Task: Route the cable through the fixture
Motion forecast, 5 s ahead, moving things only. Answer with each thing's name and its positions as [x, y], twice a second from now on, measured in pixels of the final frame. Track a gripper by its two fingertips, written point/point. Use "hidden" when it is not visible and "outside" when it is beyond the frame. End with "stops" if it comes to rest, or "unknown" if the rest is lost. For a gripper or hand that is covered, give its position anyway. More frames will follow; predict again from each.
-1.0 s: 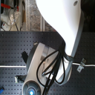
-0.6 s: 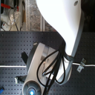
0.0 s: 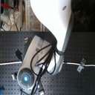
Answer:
white cable: [47, 62] [47, 61] [47, 62] [47, 63] [47, 64] [47, 64] stops
robot's right gripper: [36, 38]/[36, 37] [33, 35]/[33, 34] [30, 37]/[30, 36] [28, 39]/[27, 38] [26, 40]/[26, 40] [25, 41]/[25, 40] [25, 41]/[25, 41] [27, 42]/[26, 42] [26, 43]/[26, 42] [26, 42]/[26, 42] [27, 42]/[26, 41]

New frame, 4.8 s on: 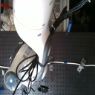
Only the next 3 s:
robot's right gripper: [27, 42]/[26, 41] [27, 43]/[27, 42] [27, 42]/[27, 42] [28, 42]/[27, 41] [26, 40]/[26, 39] [24, 39]/[24, 38] [22, 37]/[22, 36]

